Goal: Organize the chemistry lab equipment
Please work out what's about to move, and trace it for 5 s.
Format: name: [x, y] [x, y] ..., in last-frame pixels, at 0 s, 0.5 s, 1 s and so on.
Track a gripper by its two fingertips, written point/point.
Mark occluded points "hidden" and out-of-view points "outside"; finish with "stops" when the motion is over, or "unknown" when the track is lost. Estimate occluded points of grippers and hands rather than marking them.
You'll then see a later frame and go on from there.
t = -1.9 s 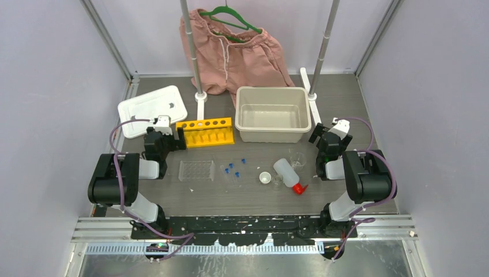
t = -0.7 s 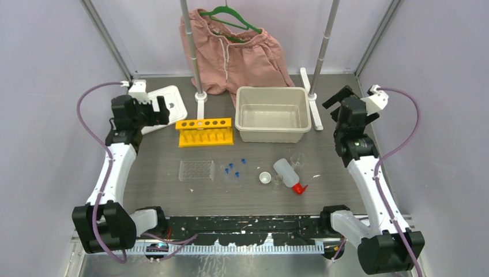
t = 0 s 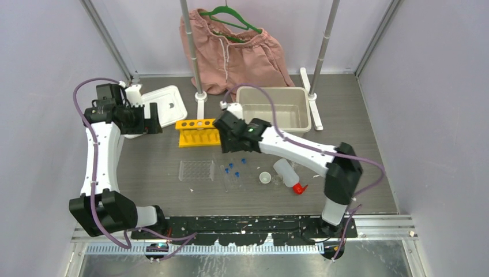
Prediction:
clear glass test tube: [224, 176] [224, 176] [223, 176] [222, 175] [203, 148] [182, 137] [174, 134] [173, 134] [174, 131] [179, 130] [189, 126]
robot's left gripper: [139, 131]/[162, 130] [141, 135]/[162, 135] [141, 134]/[161, 135] [141, 134]/[162, 136] [150, 133]/[169, 136] [169, 133]/[178, 137] [175, 137]/[178, 138] [177, 138]/[178, 139] [176, 142]/[178, 143] [176, 142]/[178, 143] [171, 136]/[184, 141]
robot's right gripper: [227, 146]/[239, 143] [215, 157]/[223, 155] [213, 160]/[220, 158] [215, 158]/[219, 157] [199, 126]/[204, 125] [177, 105]/[182, 104] [172, 103]/[177, 103] [168, 104]/[178, 104] [173, 111]/[186, 111] [174, 119]/[178, 118] [192, 103]/[196, 102]

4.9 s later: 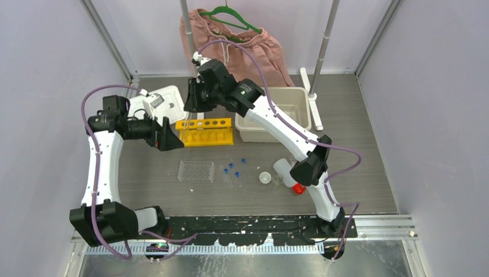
clear glass test tube: [186, 129] [205, 117] [201, 121] [201, 121] [201, 122] [200, 123] [200, 124] stops
robot's left gripper: [172, 137]/[184, 144] [163, 134]/[177, 132] [161, 133]/[174, 131] [160, 134]/[174, 132] [160, 134]/[173, 133] [160, 136]/[173, 134] [159, 136]/[173, 134] [158, 136]/[173, 135] [156, 137]/[173, 136] [154, 138]/[171, 138] [152, 138]/[170, 139]
robot's right gripper: [186, 109]/[190, 108] [203, 100]/[207, 98] [193, 98]/[198, 96] [195, 104]/[199, 102] [193, 107]/[197, 105] [194, 113]/[198, 111] [194, 115]/[198, 113] [197, 121]/[201, 119] [198, 119]/[212, 114] [220, 142]/[225, 141] [221, 168]/[223, 167]

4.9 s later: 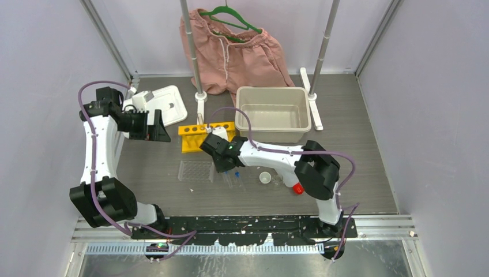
clear glass test tube: [228, 174] [228, 174] [228, 174] [226, 174] [221, 170] [201, 152] [182, 138] [175, 138] stops
robot's left gripper: [152, 138]/[170, 139] [152, 138]/[170, 139] [152, 138]/[170, 139] [152, 138]/[170, 139] [152, 138]/[170, 139] [156, 138]/[172, 140] [170, 141]/[178, 143] [173, 141]/[177, 142] [174, 140]/[175, 140] [175, 145]/[176, 146] [175, 146]/[176, 147]
robot's right gripper: [221, 168]/[224, 167] [221, 171]/[223, 170] [219, 170]/[222, 169] [219, 170]/[223, 169] [221, 171]/[223, 171] [212, 153]/[214, 152] [178, 126]/[180, 126] [170, 128]/[172, 128] [166, 126]/[175, 127] [166, 123]/[176, 123] [171, 132]/[175, 132]

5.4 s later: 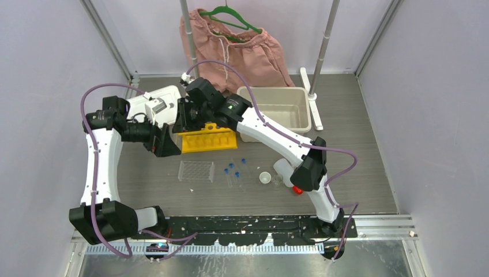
clear glass test tube: [178, 138] hidden hidden hidden hidden hidden hidden hidden hidden hidden [196, 138]
robot's left gripper: [170, 141]/[181, 151] [160, 143]/[175, 145] [152, 145]/[168, 144] [151, 146]/[167, 145] [151, 147]/[167, 145] [151, 146]/[167, 145] [151, 146]/[167, 146] [151, 146]/[167, 146] [150, 146]/[167, 145] [150, 147]/[166, 146] [147, 148]/[164, 149]
robot's right gripper: [174, 131]/[178, 130] [194, 129]/[197, 128] [191, 127]/[194, 126] [187, 129]/[190, 128] [189, 133]/[192, 131] [190, 133]/[193, 131] [191, 135]/[194, 133] [192, 138]/[195, 137] [193, 142]/[198, 139] [216, 148]/[220, 147] [232, 157]/[233, 157]

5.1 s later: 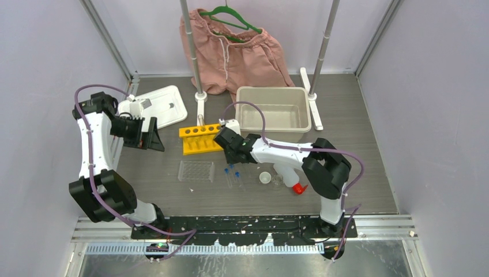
clear glass test tube: [236, 168] [236, 168] [232, 171] [210, 156] [188, 141] [181, 137] [176, 135] [180, 135] [187, 137] [201, 137] [219, 135]
small blue-capped tube: [228, 178] [228, 178] [225, 180] [221, 181] stops
robot's left gripper: [147, 148]/[164, 149] [148, 148]/[165, 148] [148, 147]/[165, 147] [162, 137]/[175, 140] [174, 137]/[181, 140] [178, 137]/[181, 138] [178, 138]/[179, 138] [179, 142]/[180, 143] [179, 144]/[180, 145] [169, 141]/[183, 147] [165, 141]/[181, 145]
robot's right gripper: [231, 158]/[233, 158] [232, 160]/[234, 159] [233, 161]/[235, 160] [215, 136]/[218, 135] [182, 123]/[185, 123] [173, 123]/[176, 123] [167, 119]/[178, 120] [171, 126]/[179, 126] [175, 132]/[178, 131] [208, 128]/[211, 127] [218, 125]/[221, 124]

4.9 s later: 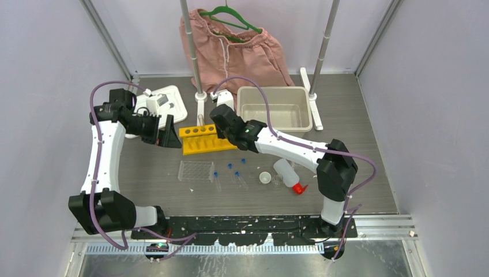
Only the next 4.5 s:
robot's right gripper: [219, 126]/[222, 126] [215, 127]/[218, 126] [216, 129]/[219, 128] [218, 131]/[220, 130] [217, 130]/[220, 129] [217, 128]/[220, 127] [217, 128]/[220, 127] [217, 131]/[220, 130] [215, 136]/[218, 135] [215, 138]/[223, 136]

